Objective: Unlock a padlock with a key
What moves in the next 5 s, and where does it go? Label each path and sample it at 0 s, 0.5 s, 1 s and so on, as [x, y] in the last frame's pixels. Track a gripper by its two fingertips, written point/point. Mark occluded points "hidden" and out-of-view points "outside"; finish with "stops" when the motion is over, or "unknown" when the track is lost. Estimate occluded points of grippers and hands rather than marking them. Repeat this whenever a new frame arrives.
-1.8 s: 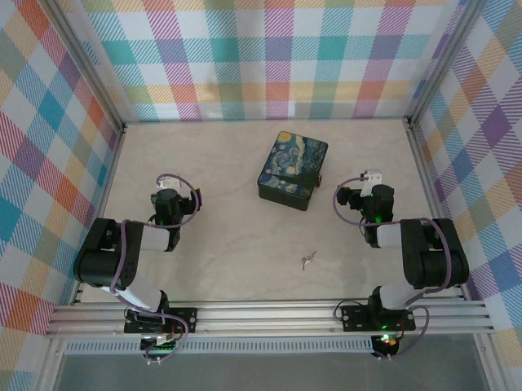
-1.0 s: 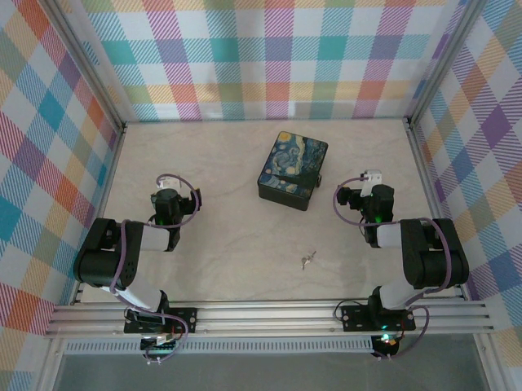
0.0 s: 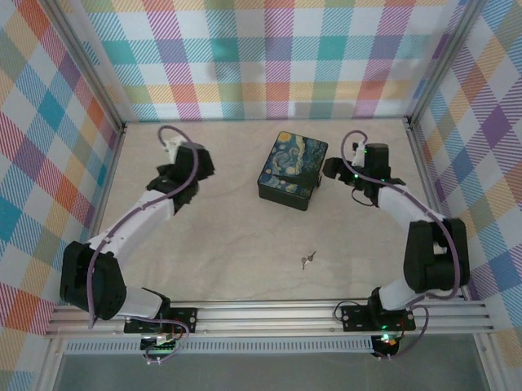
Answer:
Starry Night tin box: [293, 170] [293, 170] [277, 173] [269, 173] stops
small metal padlock: [319, 181] hidden hidden hidden [284, 194] stops
robot's left gripper: [170, 166]/[200, 159] [203, 190]/[234, 187] [207, 195]/[238, 191] [201, 199]/[229, 189] [206, 212]/[235, 206] [218, 221]/[246, 218] [221, 222]/[249, 218] [221, 223]/[249, 220] [220, 225]/[248, 222] [221, 227]/[248, 225] [222, 228]/[250, 226]
robot's right gripper: [329, 163]/[350, 169] [309, 174]/[324, 179] [279, 186]/[292, 190] [242, 200]/[255, 203] [283, 220]/[298, 222] [308, 252]/[321, 255] [313, 246]/[322, 250] [313, 248]/[322, 252] [312, 249]/[317, 251] [312, 242]/[315, 243] [313, 244]/[322, 245]

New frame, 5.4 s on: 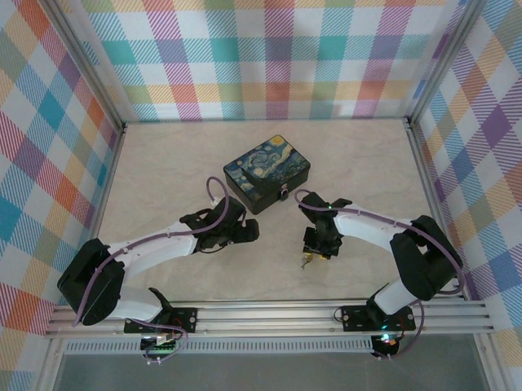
small silver keys on a ring: [308, 260] [310, 260] [305, 256] [300, 246] [292, 232] [281, 219] [274, 223] [275, 228] [274, 227] [273, 222] [272, 219]
robot's left gripper: [226, 231]/[253, 231] [226, 232]/[253, 231] [226, 232]/[253, 231] [229, 229]/[256, 228] [254, 225]/[268, 224] [265, 221]/[274, 221] [268, 216]/[274, 216] [268, 210]/[272, 211] [272, 210]/[275, 210] [272, 207]/[274, 207] [272, 206]/[273, 206]
robot's right gripper: [312, 249]/[321, 251] [312, 252]/[319, 253] [314, 251]/[314, 251] [305, 237]/[305, 237] [290, 223]/[290, 223] [282, 208]/[282, 208] [277, 210]/[277, 210] [275, 218]/[275, 218] [274, 217]/[274, 217] [275, 211]/[275, 211] [274, 210]/[274, 210]

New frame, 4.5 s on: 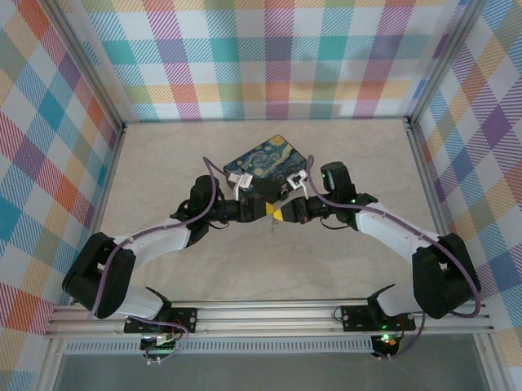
small silver keys on a ring: [273, 222] [272, 219] [271, 216] [267, 211] [267, 209] [266, 205] stops
robot's left gripper: [272, 207]/[274, 207] [272, 206]/[273, 206] [272, 205]/[272, 205] [266, 198]/[266, 198] [264, 195]/[264, 195] [263, 193]/[263, 193] [263, 190]/[263, 190] stops
robot's right gripper: [275, 211]/[275, 211] [274, 210]/[274, 210] [272, 208]/[272, 208] [275, 210]/[279, 209] [275, 202]/[280, 205] [269, 198]/[272, 200] stops

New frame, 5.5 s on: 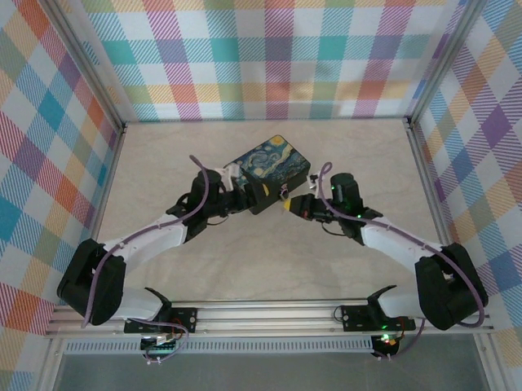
Starry Night tin box: [267, 173] [267, 173] [267, 173] [267, 172] [267, 172] [267, 169] [266, 166] [265, 165] [259, 166] [244, 172] [225, 181]
small silver keys on a ring: [285, 204] [304, 204] [323, 204] [330, 205] [332, 205] [334, 205] [333, 206] [333, 207] [329, 207] [323, 207] [318, 208]
robot's left gripper: [254, 196]/[268, 191] [274, 210]/[295, 209] [275, 205]/[296, 200] [280, 196]/[297, 190] [281, 194]/[295, 188] [284, 193]/[289, 190] [278, 197]/[280, 197] [266, 172]/[287, 174] [261, 177]/[273, 182] [234, 193]/[243, 196] [207, 205]/[226, 207]
robot's right gripper: [288, 200]/[288, 200] [333, 200]/[333, 200] [336, 203]/[336, 203] [334, 204]/[334, 204] [335, 203]/[335, 203] [340, 202]/[340, 202] [338, 205]/[338, 205] [338, 206]/[338, 206] [334, 208]/[334, 208] [322, 205]/[322, 205] [321, 207]/[321, 207]

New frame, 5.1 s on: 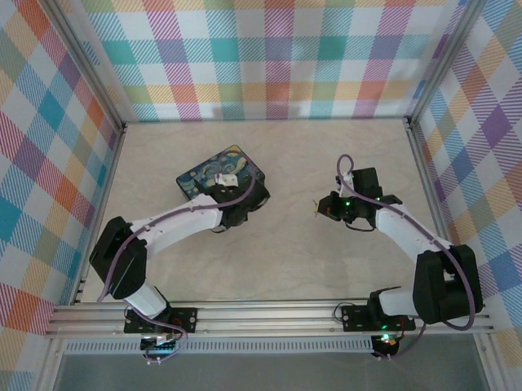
Starry Night tin box: [221, 183] [221, 183] [221, 183] [220, 181] [222, 180] [228, 180] [233, 184] [239, 188] stops
small silver keys on a ring: [316, 208] [316, 209] [315, 208] [314, 207] [313, 207] [310, 211] [292, 213] [274, 216] [259, 217] [254, 214] [252, 213]
robot's left gripper: [214, 207]/[233, 207] [232, 209]/[249, 203] [233, 208]/[246, 201] [235, 206]/[243, 202] [234, 206]/[240, 203] [234, 204]/[242, 203] [236, 202]/[244, 201] [244, 207]/[252, 204] stops
robot's right gripper: [321, 206]/[321, 206] [321, 207]/[321, 207] [319, 206]/[319, 206] [319, 205]/[319, 205] [319, 204]/[319, 204] [314, 210]/[314, 210] [286, 229]/[286, 229] [273, 219]/[273, 219] [263, 217]/[263, 217] [258, 214]/[258, 214] [257, 213]/[257, 213]

